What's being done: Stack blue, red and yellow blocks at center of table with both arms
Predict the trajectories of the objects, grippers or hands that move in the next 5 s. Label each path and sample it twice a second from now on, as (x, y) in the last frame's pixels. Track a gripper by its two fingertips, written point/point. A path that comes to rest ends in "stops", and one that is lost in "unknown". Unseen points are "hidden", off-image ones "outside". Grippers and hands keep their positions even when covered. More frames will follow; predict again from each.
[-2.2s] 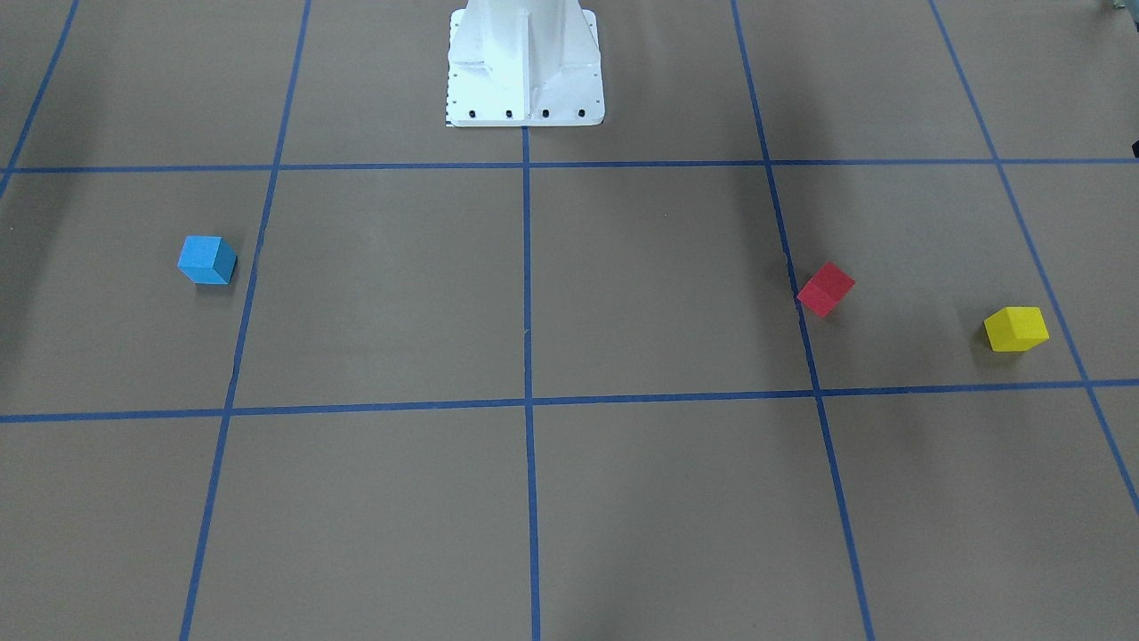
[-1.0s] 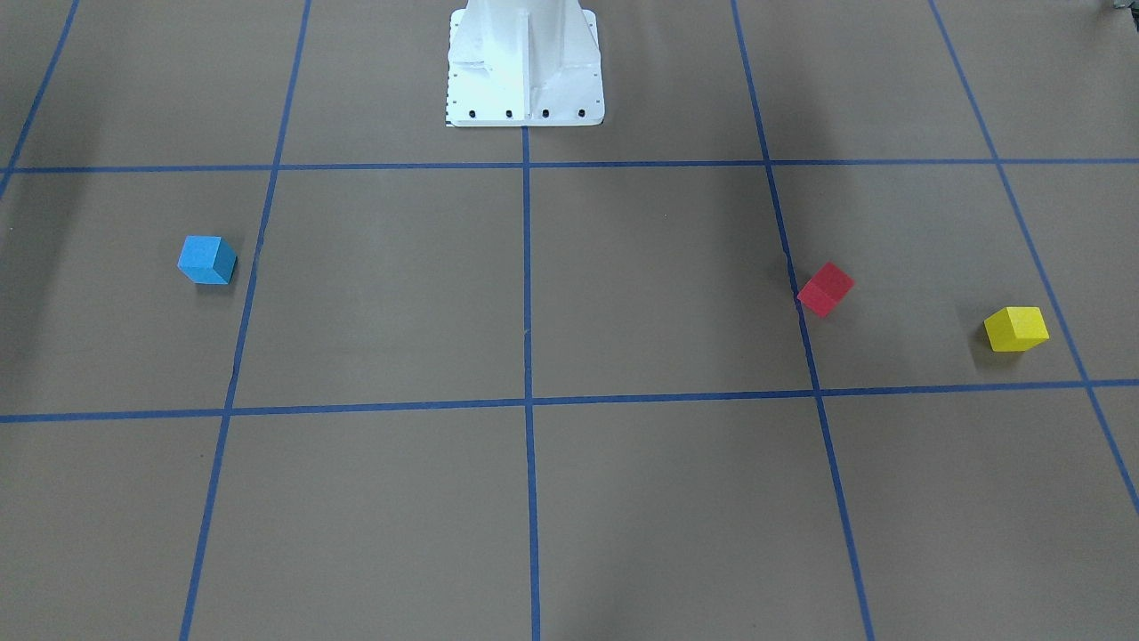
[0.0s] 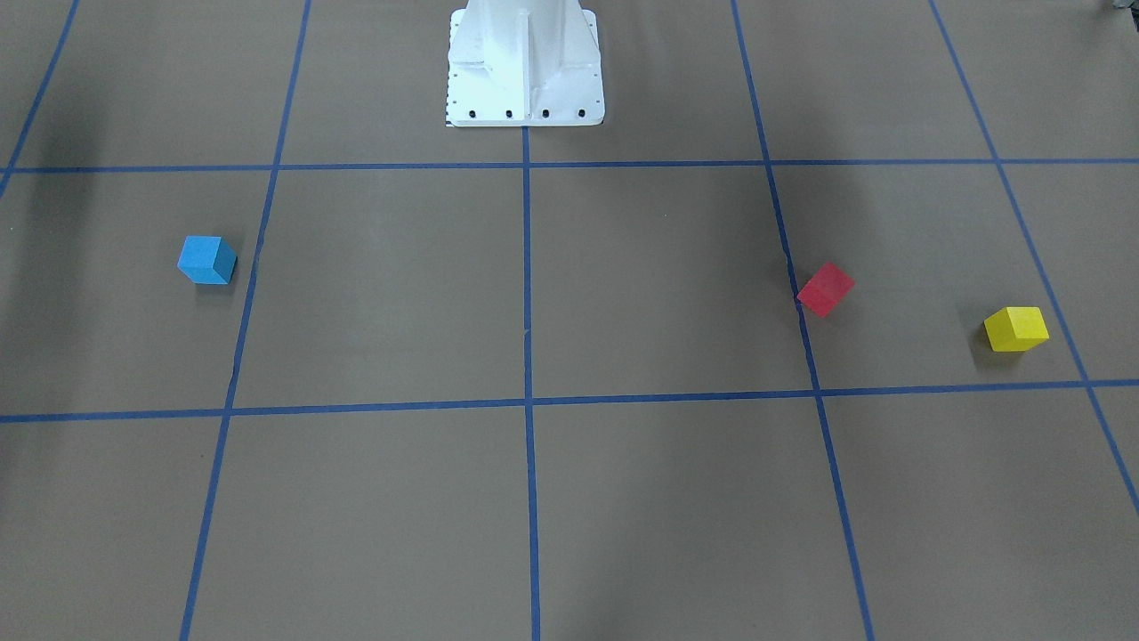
blue block: (206, 260) (206, 260) (206, 260) (206, 260) (210, 263) (280, 278) (416, 292) (464, 291) (507, 289) (530, 288) (530, 288)
robot's right gripper: outside (154, 244)/(87, 247) (236, 249)/(174, 250) (248, 264)/(189, 270) (240, 275)/(203, 279) (323, 295)/(288, 298) (474, 297)/(438, 300) (552, 294)/(518, 296) (558, 290)/(523, 292) (570, 295)/(507, 299) (475, 351)/(398, 360)

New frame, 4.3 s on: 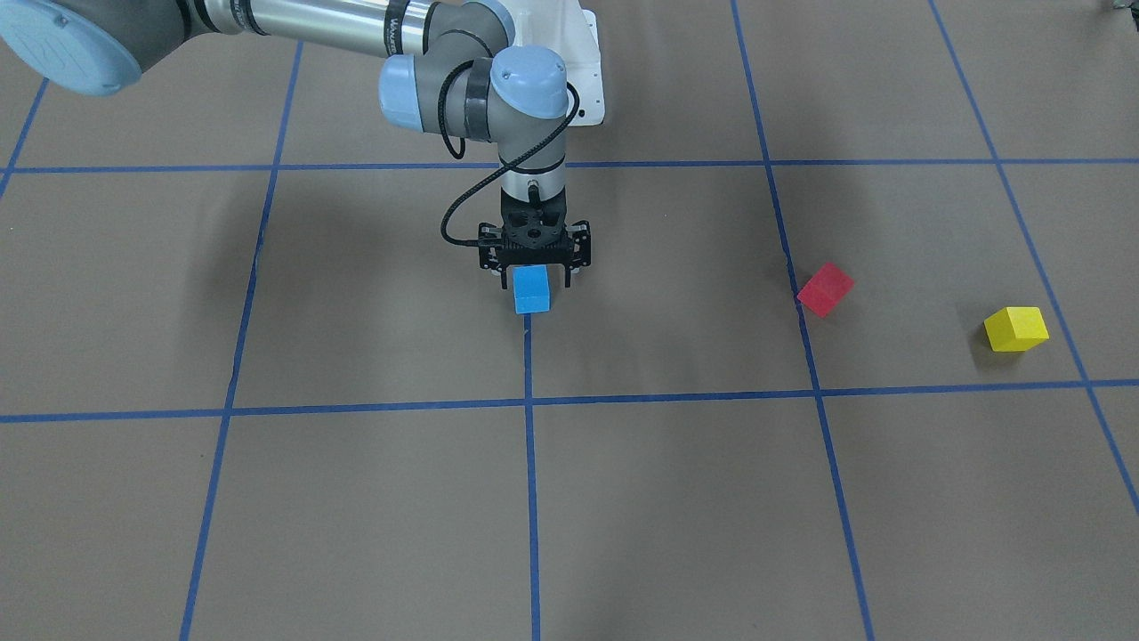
red block: (826, 288) (826, 288) (826, 288) (826, 288) (826, 288) (826, 288) (826, 288) (822, 285) (786, 274) (681, 261) (597, 255)
robot's left gripper: outside outside outside/(1109, 191) (1037, 245)/(967, 213) (930, 267)/(873, 230) (881, 293)/(827, 257) (861, 306)/(809, 273) (846, 310)/(805, 283) (819, 289)/(789, 270) (727, 272)/(690, 258) (590, 266)/(552, 261)
robot's right gripper: (570, 287)/(518, 290) (539, 325)/(469, 330) (352, 376)/(266, 392) (34, 375)/outside outside outside outside outside outside outside outside

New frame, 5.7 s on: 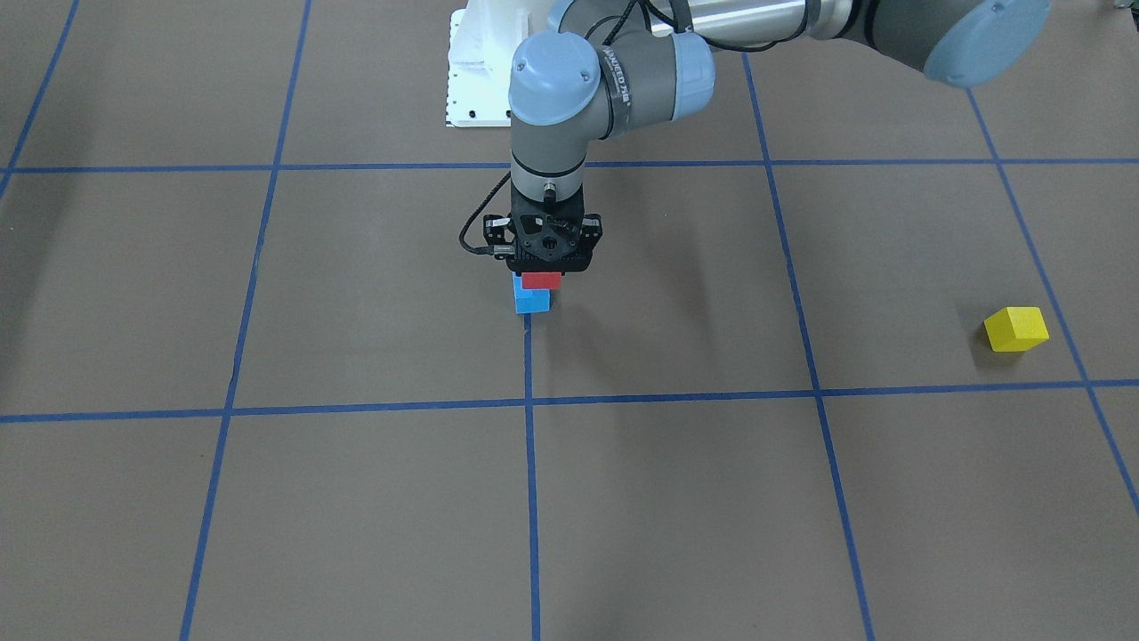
robot's left gripper: (558, 275)/(521, 275) (553, 275)/(516, 275) (553, 278)/(517, 279) (553, 278)/(517, 279) (551, 279)/(515, 279) (550, 280)/(514, 281) (549, 282)/(513, 283) (550, 279)/(505, 279) (583, 277)/(516, 271) (749, 277)/(682, 258) (962, 274)/(890, 253)

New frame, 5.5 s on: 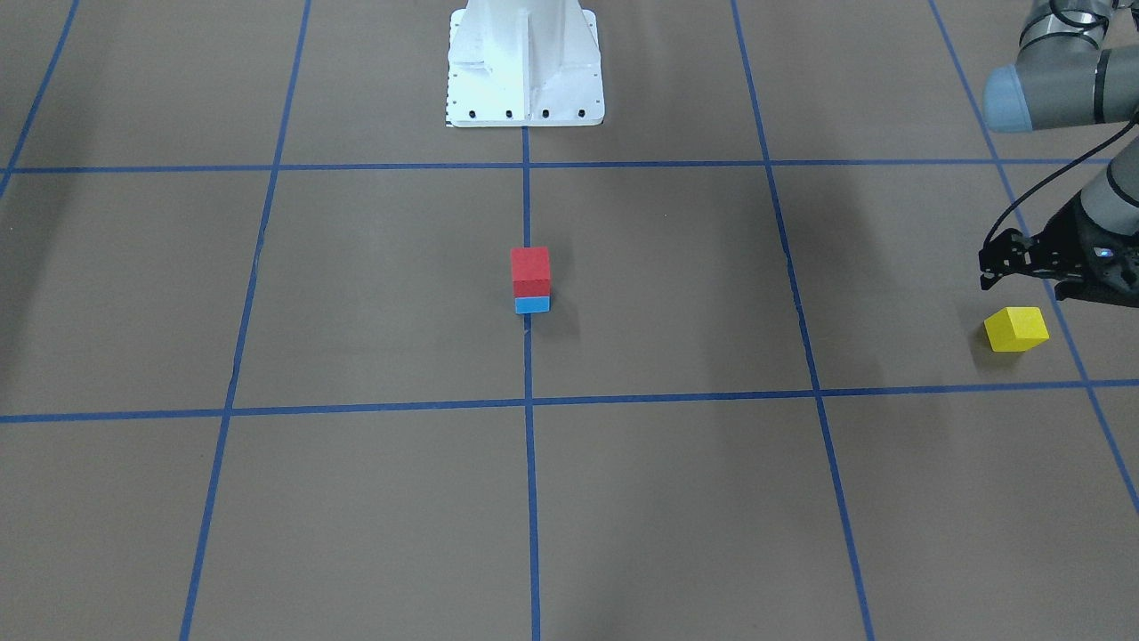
yellow block: (1016, 329) (1016, 329) (1016, 329) (1023, 332) (1009, 326) (937, 308) (755, 271) (593, 251) (553, 247) (536, 247) (532, 249)
robot's left gripper: (1059, 295)/(988, 285) (1066, 318)/(1000, 310) (1066, 325)/(1002, 318) (1061, 332)/(1005, 326) (1040, 334)/(1002, 328) (999, 310)/(956, 307) (790, 271)/(746, 275) (606, 246)/(564, 255) (558, 242)/(518, 248) (550, 247)/(511, 252) (553, 250)/(514, 256)

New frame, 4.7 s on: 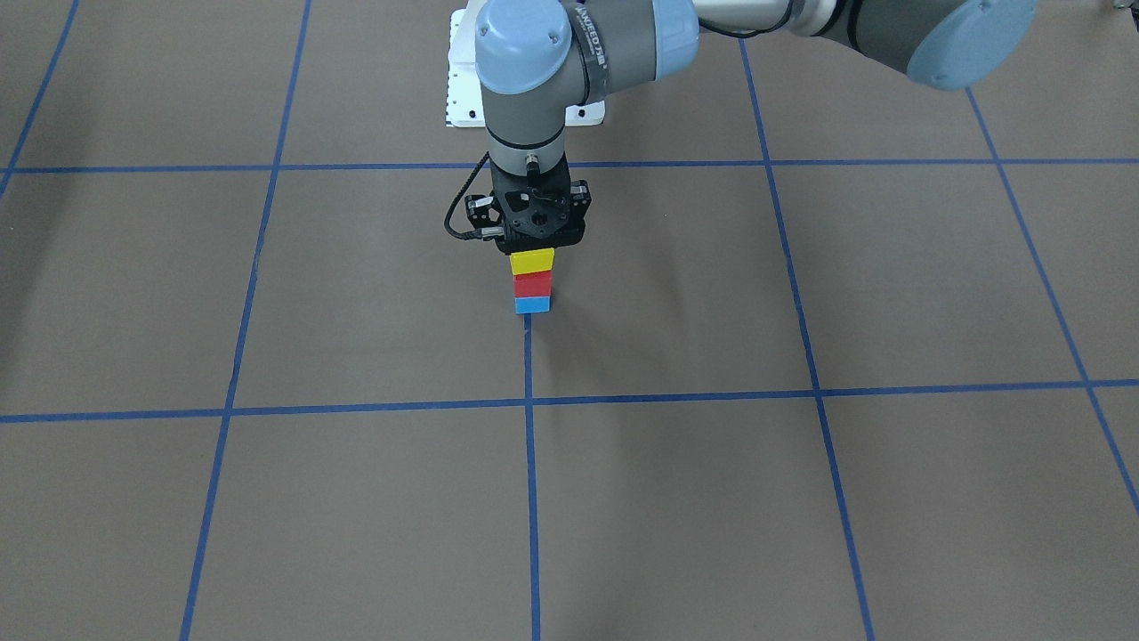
robot's left gripper: (551, 248)/(512, 253) (554, 252)/(514, 257) (554, 254)/(515, 258) (552, 253)/(512, 256) (555, 253)/(514, 257) (563, 242)/(496, 248) (612, 206)/(538, 205) (886, 213)/(802, 203) outside/(1136, 191) outside outside

